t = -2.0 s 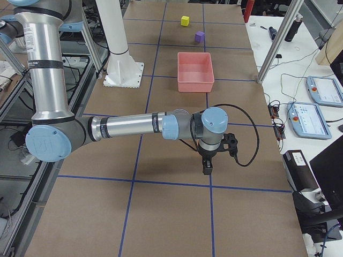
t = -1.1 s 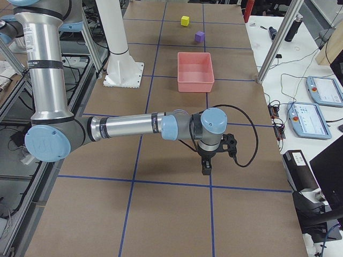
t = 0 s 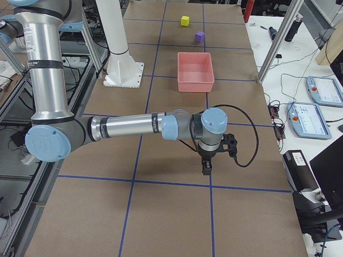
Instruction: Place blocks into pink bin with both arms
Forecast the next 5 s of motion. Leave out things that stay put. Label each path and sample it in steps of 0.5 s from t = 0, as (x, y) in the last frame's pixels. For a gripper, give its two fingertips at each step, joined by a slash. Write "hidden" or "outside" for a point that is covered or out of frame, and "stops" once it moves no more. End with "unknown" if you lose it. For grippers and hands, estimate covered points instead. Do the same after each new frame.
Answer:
yellow block: (185, 21) (185, 21) (185, 21) (185, 21) (185, 21) (186, 19) (187, 17) (189, 15) (195, 11) (199, 10) (194, 24)
robot's left gripper: outside (192, 4)/(191, 8) (190, 10)/(189, 15) (189, 13)/(187, 18) (188, 15)/(186, 20) (186, 17)/(184, 22) (186, 19)/(184, 23) (188, 15)/(187, 18) (197, 4)/(197, 6) (199, 9)/(201, 10) (194, 23)/(196, 24)
robot's right gripper: (203, 153)/(205, 172) (202, 154)/(204, 172) (202, 154)/(204, 172) (203, 153)/(205, 172) (203, 153)/(205, 172) (203, 153)/(205, 172) (203, 153)/(205, 172) (205, 149)/(208, 167) (209, 138)/(214, 155) (208, 122)/(211, 137) (203, 112)/(203, 126)

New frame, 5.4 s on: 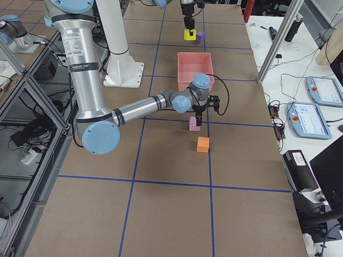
yellow block: (190, 35) (188, 48) (187, 61) (186, 71) (186, 76) stops
pink block: (195, 124) (195, 123) (196, 123) (201, 116) (207, 101) (206, 85) (204, 69) (204, 65) (204, 70) (204, 79) (204, 80)
robot's left gripper: (188, 35)/(191, 37) (183, 48)/(186, 51) (182, 54)/(184, 56) (180, 53)/(183, 58) (189, 45)/(191, 50) (200, 25)/(200, 31) (204, 17)/(202, 23) (206, 22)/(202, 28) (204, 25)/(201, 30) (202, 29)/(199, 35) (201, 30)/(198, 36)
robot's right gripper: (197, 113)/(198, 125) (194, 116)/(195, 127) (194, 117)/(195, 128) (199, 115)/(200, 123) (211, 90)/(211, 99) (210, 66)/(209, 75) (204, 61)/(203, 68) (203, 62)/(202, 69) (204, 59)/(203, 68) (204, 56)/(203, 67) (206, 54)/(204, 65)

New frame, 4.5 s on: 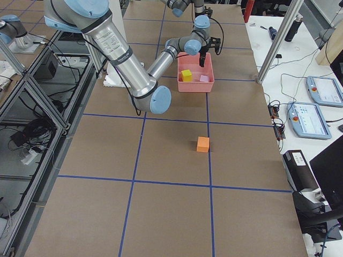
purple block: hidden hidden hidden (200, 35) (204, 26) (201, 33) (199, 40) (197, 47) (194, 59) (195, 69) (196, 76)
orange block: (203, 145) (203, 145) (203, 145) (203, 145) (203, 145) (203, 145) (203, 145) (203, 145) (203, 145) (208, 138) (214, 120)
robot's left gripper: (202, 29)/(199, 35) (201, 30)/(198, 36) (201, 32)/(198, 38) (200, 35)/(199, 38) (205, 25)/(204, 28) (207, 24)/(207, 26) (199, 38)/(199, 41) (197, 46)/(197, 49) (194, 57)/(194, 61) (192, 58)/(194, 64) (199, 54)/(200, 60)
robot's right gripper: (204, 56)/(203, 67) (206, 54)/(204, 65) (212, 57)/(210, 68) (220, 76)/(219, 88) (218, 105)/(221, 119) (212, 126)/(215, 140) (205, 133)/(208, 146) (202, 139)/(204, 152) (200, 140)/(203, 152) (203, 138)/(205, 147) (216, 114)/(217, 124)

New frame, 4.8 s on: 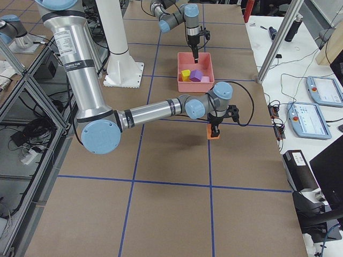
orange block: (213, 132) (216, 97) (217, 70) (210, 62) (204, 54) (200, 58) (199, 70) stops
robot's left gripper: (195, 57)/(196, 63) (208, 44)/(207, 51) (215, 21)/(214, 27) (215, 3)/(212, 8) outside/(210, 4) outside/(204, 4) outside/(203, 4) outside/(203, 3) outside/(200, 2) outside/(197, 2) outside/(191, 0)
robot's right gripper: (211, 125)/(213, 135) (222, 88)/(222, 99) (216, 61)/(215, 71) (205, 54)/(206, 62) (199, 50)/(200, 57) (198, 43)/(199, 54) (194, 33)/(196, 45) (201, 54)/(203, 67) (213, 94)/(217, 109) (207, 135)/(212, 150) (199, 147)/(202, 163)

